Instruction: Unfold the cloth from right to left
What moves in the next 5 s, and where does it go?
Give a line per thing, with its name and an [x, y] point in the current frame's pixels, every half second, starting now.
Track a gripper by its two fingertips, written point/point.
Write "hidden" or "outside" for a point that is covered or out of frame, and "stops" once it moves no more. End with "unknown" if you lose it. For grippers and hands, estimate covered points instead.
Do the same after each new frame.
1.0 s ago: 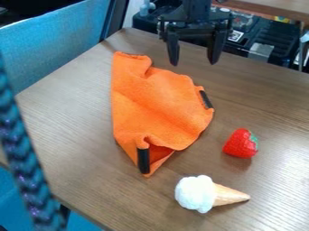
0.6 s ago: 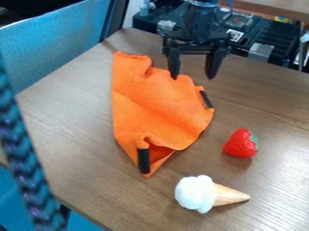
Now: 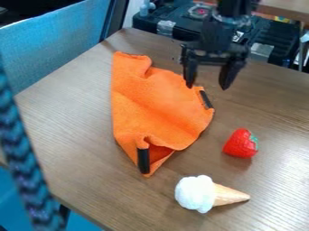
orange cloth: [155, 109] [155, 109] [155, 109] [156, 109] [157, 110] [156, 108] [151, 110] [137, 116] [118, 119] [103, 116] [91, 117]
toy bread roll: hidden hidden hidden hidden hidden hidden hidden [159, 96] [158, 96] [154, 97] [146, 97]
black robot gripper: [189, 88]/[224, 89] [195, 95]/[226, 97] [195, 101]/[225, 104] [197, 105]/[218, 108] [203, 107]/[210, 108] [198, 87]/[206, 87] [164, 83]/[171, 82] [98, 92]/[106, 90] [50, 92]/[58, 90] [15, 94]/[23, 92] [2, 99]/[10, 96]

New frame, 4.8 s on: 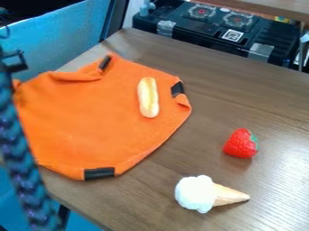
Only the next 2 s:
orange cloth: [93, 116] [89, 118] [84, 120] stops
toy bread roll: [148, 97] [143, 97] [137, 97] stops
black robot gripper: [2, 98]/[11, 95] [1, 101]/[10, 98] [0, 104]/[9, 100] [0, 90]/[10, 86] [0, 64]/[13, 60]

